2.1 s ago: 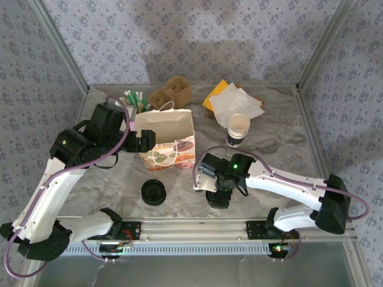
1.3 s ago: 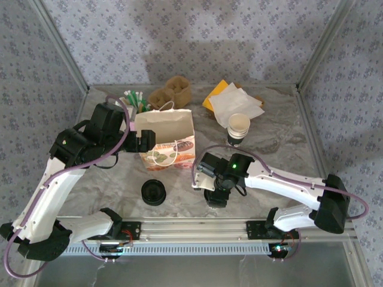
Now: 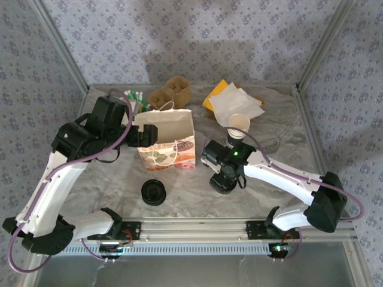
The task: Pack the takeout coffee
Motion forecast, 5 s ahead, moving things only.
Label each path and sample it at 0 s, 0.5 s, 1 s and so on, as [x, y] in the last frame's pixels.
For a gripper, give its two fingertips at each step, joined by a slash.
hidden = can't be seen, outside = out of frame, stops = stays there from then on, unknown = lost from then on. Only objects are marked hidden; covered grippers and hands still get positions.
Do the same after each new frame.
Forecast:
printed paper bag: [166, 139] [166, 139] [166, 139] [166, 139] [166, 139] [166, 139] [166, 139] [167, 139] [175, 142] [191, 148] [196, 149]
black lidded coffee cup: [223, 185] [229, 178] [232, 169] [234, 160] [235, 151] [236, 149] [235, 149] [235, 149] [235, 149] [237, 148] [242, 148]
robot's left gripper: [126, 131]/[152, 133] [126, 131]/[152, 133] [126, 129]/[152, 131] [134, 139]/[159, 136] [150, 150]/[168, 137] [153, 150]/[167, 137] [154, 146]/[164, 136] [154, 149]/[162, 142] [159, 146]/[160, 144] [167, 139]/[167, 139] [171, 139]/[172, 139]
robot's right gripper: [219, 185]/[230, 173] [224, 174]/[239, 167] [229, 167]/[246, 164] [229, 153]/[246, 150] [232, 148]/[248, 144] [232, 148]/[248, 143] [231, 147]/[248, 143] [231, 147]/[248, 143] [231, 148]/[247, 143] [232, 146]/[249, 141] [239, 146]/[257, 141]

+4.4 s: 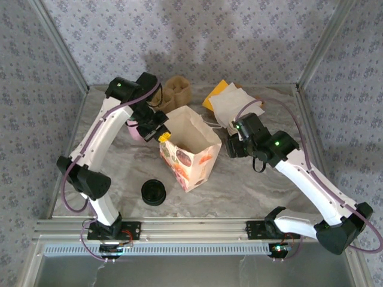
black lidded coffee cup: [236, 148] [241, 148] [245, 149] [248, 150] [251, 151] [245, 136] [234, 125] [223, 121] [207, 124] [194, 130] [191, 137]
robot's left gripper: [165, 140]/[166, 140] [170, 139]/[170, 139] [172, 140]/[174, 139] [172, 136]/[179, 132] [167, 132]/[180, 124] [159, 123]/[176, 117] [156, 121]/[174, 116] [149, 118]/[167, 114] [144, 117]/[163, 113] [127, 123]/[147, 118] [122, 136]/[145, 129]
robot's right gripper: [232, 146]/[249, 141] [238, 146]/[256, 141] [241, 148]/[259, 144] [246, 150]/[264, 147] [247, 145]/[266, 143] [244, 132]/[264, 130] [230, 118]/[250, 116] [221, 115]/[240, 112] [207, 116]/[226, 112] [190, 126]/[208, 120] [184, 133]/[202, 128]

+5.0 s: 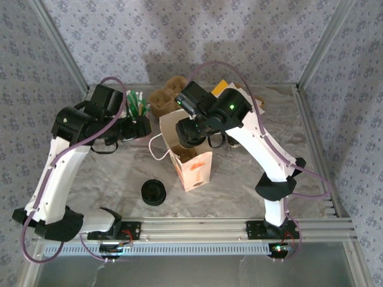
black lidded coffee cup: [191, 137] [189, 144] [188, 148] [188, 152] hidden hidden hidden hidden hidden hidden hidden
robot's left gripper: [122, 136]/[145, 129] [125, 140]/[149, 133] [124, 141]/[148, 135] [123, 141]/[147, 135] [123, 142]/[147, 136] stops
robot's right gripper: [184, 133]/[202, 127] [183, 139]/[200, 133] [179, 143]/[196, 137] [181, 148]/[197, 141] [182, 152]/[198, 145] [184, 152]/[200, 146] [184, 157]/[200, 149] stops

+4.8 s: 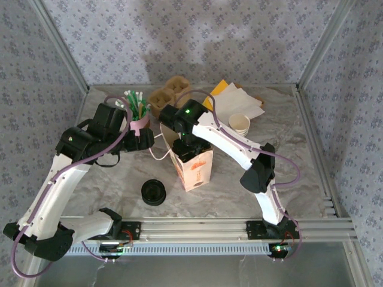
robot's left gripper: [124, 142]/[148, 138] [124, 142]/[148, 138] [124, 142]/[148, 138] [124, 142]/[148, 139] [124, 142]/[148, 139] [125, 142]/[149, 138] [125, 142]/[150, 138] [125, 140]/[150, 136] [125, 140]/[150, 136] [125, 140]/[150, 136] [132, 140]/[155, 136]

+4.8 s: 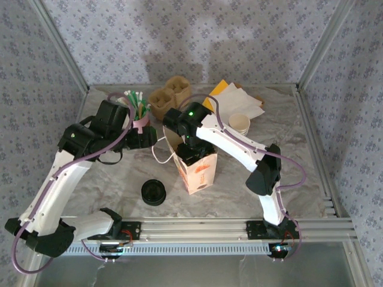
robot's left gripper: [128, 140]/[151, 137] [136, 142]/[159, 137] [137, 145]/[159, 141] stops

